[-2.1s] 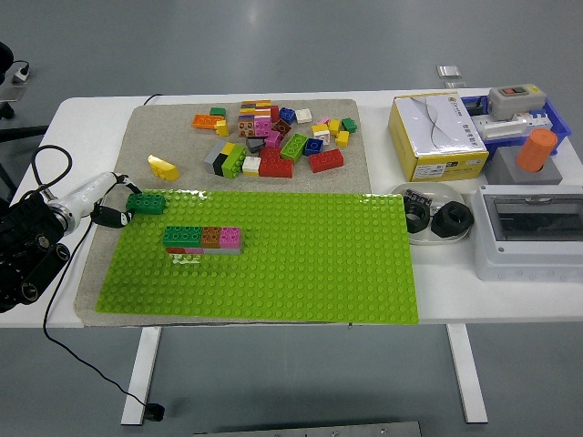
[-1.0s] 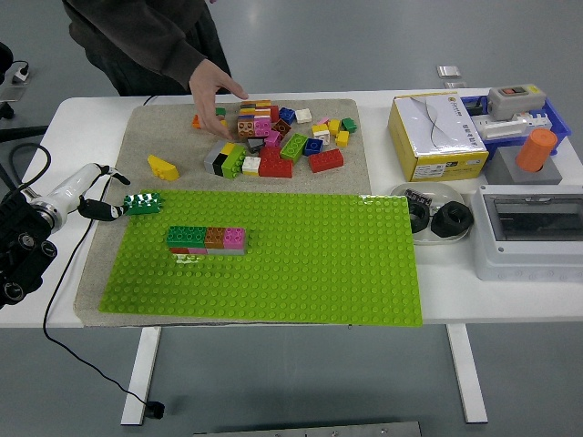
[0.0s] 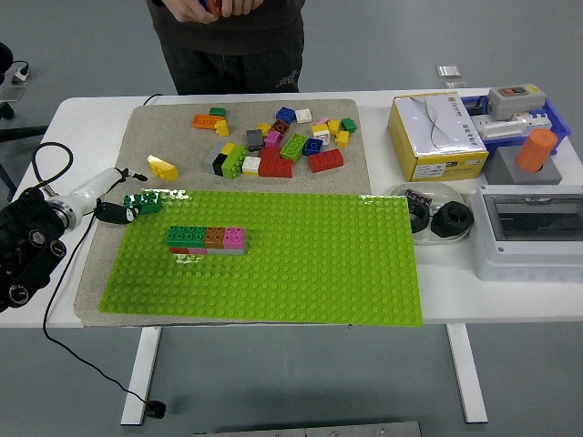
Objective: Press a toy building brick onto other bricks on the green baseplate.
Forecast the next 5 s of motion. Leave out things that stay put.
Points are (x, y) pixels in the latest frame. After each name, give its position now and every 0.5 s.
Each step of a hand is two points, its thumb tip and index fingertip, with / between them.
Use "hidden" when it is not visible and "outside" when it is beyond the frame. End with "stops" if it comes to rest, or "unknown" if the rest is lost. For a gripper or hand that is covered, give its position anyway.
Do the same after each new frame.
dark green 2x4 brick: (143, 203) (142, 203) (142, 203) (142, 204) (142, 203) (137, 202) (133, 204) stops
multicoloured brick stack: (208, 2) (216, 0) (210, 40) (181, 117) (172, 126) stops
flat orange brick: (208, 121) (208, 121) (208, 121) (207, 120) (200, 116) (196, 113) stops
brown square brick: (216, 6) (222, 2) (265, 23) (315, 43) (325, 43) (350, 70) (386, 143) (395, 186) (390, 191) (388, 191) (382, 191)
pink square brick: hidden hidden hidden (313, 31) (322, 34) (343, 63) (375, 132) (386, 175) (384, 179) (382, 179) (376, 179)
white and black robot hand: (140, 208)/(147, 179) (139, 212)/(147, 183) (136, 218)/(141, 191) (136, 218)/(139, 193) (136, 213)/(140, 192) (128, 214)/(132, 196) (133, 203)/(138, 193) (134, 202)/(142, 183) (127, 210)/(135, 179) (120, 216)/(126, 180) (114, 219)/(122, 183)
human hand on the left: (206, 7)/(217, 18) (210, 3)/(220, 10) (206, 44)/(211, 55) (185, 123)/(175, 138) (169, 129)/(155, 147) (165, 117)/(150, 141) (165, 112)/(150, 135) (160, 123)/(146, 143) (144, 154)/(126, 174) (126, 188)/(105, 208) (128, 196)/(115, 217)
human hand on the right: (222, 5)/(225, 15) (226, 4)/(225, 13) (267, 20)/(265, 35) (324, 46)/(319, 53) (335, 47)/(330, 51) (354, 66)/(353, 92) (384, 138)/(403, 169) (393, 185)/(417, 212) (389, 189)/(412, 217) (386, 189)/(412, 217) (381, 189)/(406, 218)

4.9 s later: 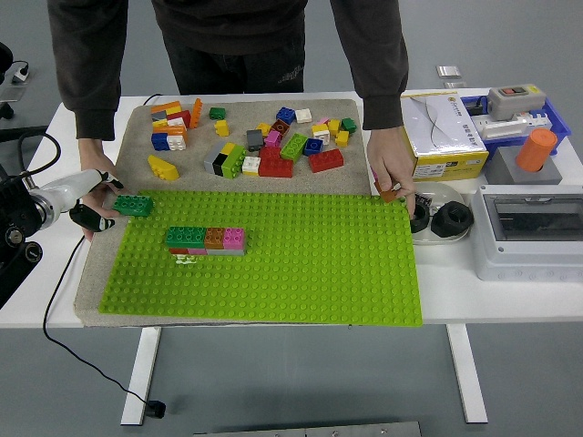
dark green 2x4 brick: (133, 205) (123, 218) (118, 227) (118, 227) (118, 227) (120, 227) stops
lime green baseplate: (267, 258) (235, 265) (229, 266) stops
green, brown and pink brick wall: (207, 240) (175, 249) (169, 250) stops
brown square brick: (387, 191) (363, 191) (358, 186) (270, 81) (211, 43) (133, 15) hidden (115, 52) (112, 61) (90, 65) (71, 71)
pink square brick: (381, 179) (358, 178) (353, 173) (281, 75) (222, 37) hidden hidden (253, 53) (242, 93) (242, 115) (242, 115)
white and black robot hand: (114, 222)/(122, 187) (115, 208)/(124, 168) (113, 218)/(123, 181) (99, 237)/(109, 200) (111, 239)/(120, 206) (115, 236)/(121, 215) (117, 232)/(122, 214) (111, 222)/(114, 205) (105, 221)/(110, 199) (109, 227)/(118, 193) (116, 233)/(123, 198)
human hand on the left: (129, 194)/(117, 215) (121, 205)/(108, 227) (112, 215)/(91, 244) (120, 98)/(121, 106) (134, 59)/(137, 66) (122, 14)/(141, 29) (105, 20)/(123, 37) (111, 42)/(123, 63) (115, 50)/(110, 73) (93, 54)/(92, 75) (73, 61)/(73, 79)
human hand on the right: (385, 189)/(412, 217) (362, 188)/(383, 221) (356, 182)/(379, 217) (266, 70)/(271, 91) (202, 33)/(210, 56) (120, 9)/(131, 21) (135, 24)/(148, 31) (243, 55)/(250, 66) (238, 91)/(247, 105) (248, 98)/(259, 100) (261, 70)/(273, 69)

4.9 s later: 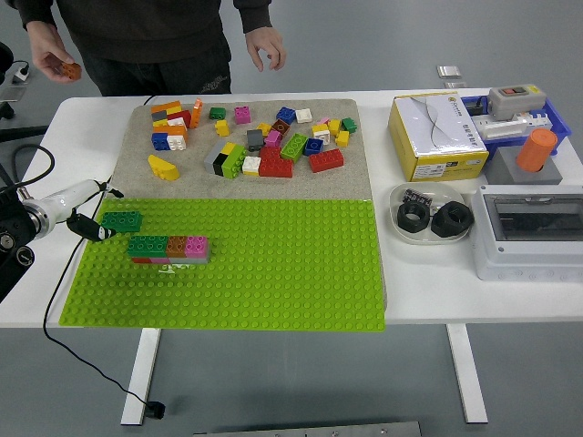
dark green 2x4 brick: (121, 222) (121, 222) (121, 225) (118, 226) (116, 227) (115, 224) (109, 221) (105, 220) (94, 215) (100, 205) (165, 203)
brown square brick: (71, 71) (70, 71) (72, 71) (73, 75) (76, 77) (78, 76) (77, 74) (77, 74) (77, 75) stops
white and black robot hand: (115, 232)/(123, 196) (118, 238)/(125, 207) (118, 236)/(121, 214) (114, 236)/(118, 215) (112, 237)/(115, 216) (111, 234)/(113, 212) (106, 231)/(107, 209) (101, 231)/(101, 207) (93, 227)/(92, 204) (101, 217)/(100, 193) (165, 215)/(165, 190)
human hand on the left: (73, 61)/(73, 79) (73, 61)/(72, 80) (74, 61)/(74, 80) (76, 65)/(74, 84) (78, 68)/(76, 87) (81, 67)/(78, 86) (79, 64)/(77, 83) (79, 64)/(77, 84) (79, 66)/(77, 84) stops
human hand on the right: (261, 69)/(272, 68) (262, 73)/(274, 72) (260, 77)/(271, 78) (258, 79)/(269, 81) stops

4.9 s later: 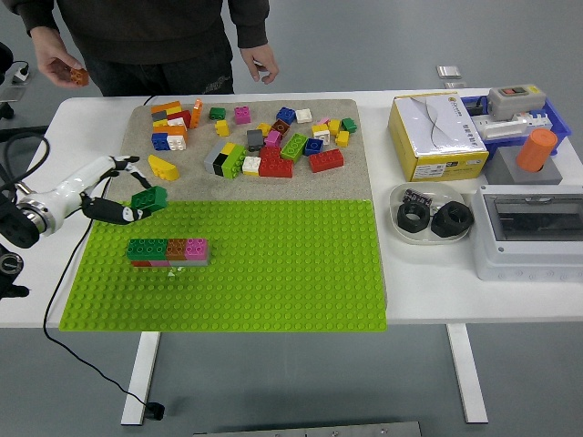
dark green 2x4 brick: (149, 200) (228, 212) (243, 224) (232, 233) (214, 233) (210, 232) (205, 230) (196, 227) (185, 226) (172, 233) (165, 242)
brown square brick: (79, 77) (81, 86) (95, 187) (112, 217) (107, 224) (103, 227) (102, 227) (102, 227) (102, 227) hidden hidden
white and black robot hand: (149, 213)/(149, 188) (228, 224)/(230, 198) (242, 237)/(244, 211) (232, 245)/(232, 220) (214, 245)/(212, 222) (210, 245)/(208, 221) (203, 242)/(201, 218) (195, 240)/(190, 214) (186, 241)/(176, 211) (178, 247)/(172, 220) (172, 256)/(170, 231)
human hand on the left: (81, 67)/(78, 86) (84, 77)/(79, 96) (97, 176)/(89, 196) (111, 206)/(100, 223) (108, 211)/(91, 228) (84, 171)/(76, 180) (98, 187)/(77, 201) (112, 207)/(80, 228) stops
human hand on the right: (256, 80)/(265, 82) (256, 79)/(265, 80) (266, 59)/(274, 60) (277, 62)/(283, 64) (283, 57)/(290, 59) (273, 67)/(280, 70) (274, 59)/(281, 61) (275, 53)/(282, 56) (274, 57)/(280, 60) stops

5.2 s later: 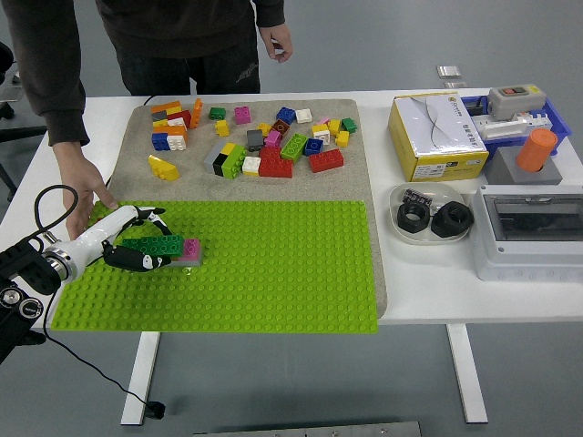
dark green 2x4 brick: (162, 246) (161, 240) (179, 237) (201, 244) (198, 239) (192, 241) stops
lime green baseplate: (220, 268) (230, 269) (235, 269) stops
green, brown and pink brick wall: (160, 253) (170, 254) (175, 254) stops
white and black robot hand: (169, 260)/(169, 235) (169, 254)/(169, 229) (186, 250)/(188, 225) (208, 259)/(209, 233) (205, 253)/(205, 228) (200, 255)/(199, 230) stops
human hand on the left: (117, 207)/(82, 232) (119, 204)/(88, 227) (128, 204)/(94, 222) outside outside outside outside outside outside outside outside
human hand on the right: (272, 57)/(280, 60) (273, 58)/(280, 61) (271, 60)/(279, 63) (210, 75)/(219, 77) outside outside outside outside outside outside outside

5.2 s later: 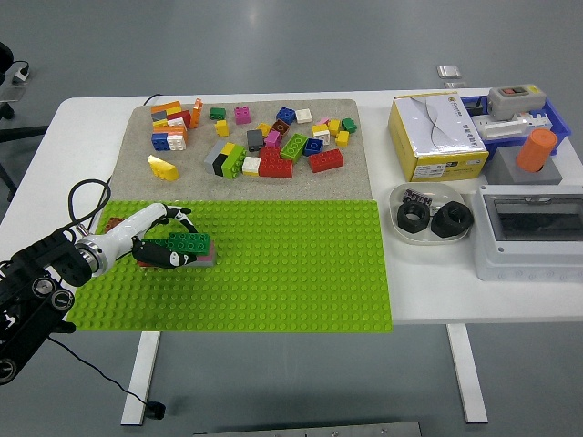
white and black robot hand: (196, 258)/(195, 232) (194, 255)/(196, 229) (191, 251)/(193, 225) (189, 254)/(193, 228) (189, 263)/(196, 226) (188, 267)/(197, 220) (185, 262)/(189, 215) (186, 256)/(180, 214) (198, 260)/(186, 224) (198, 265)/(186, 232) (200, 268)/(188, 235)

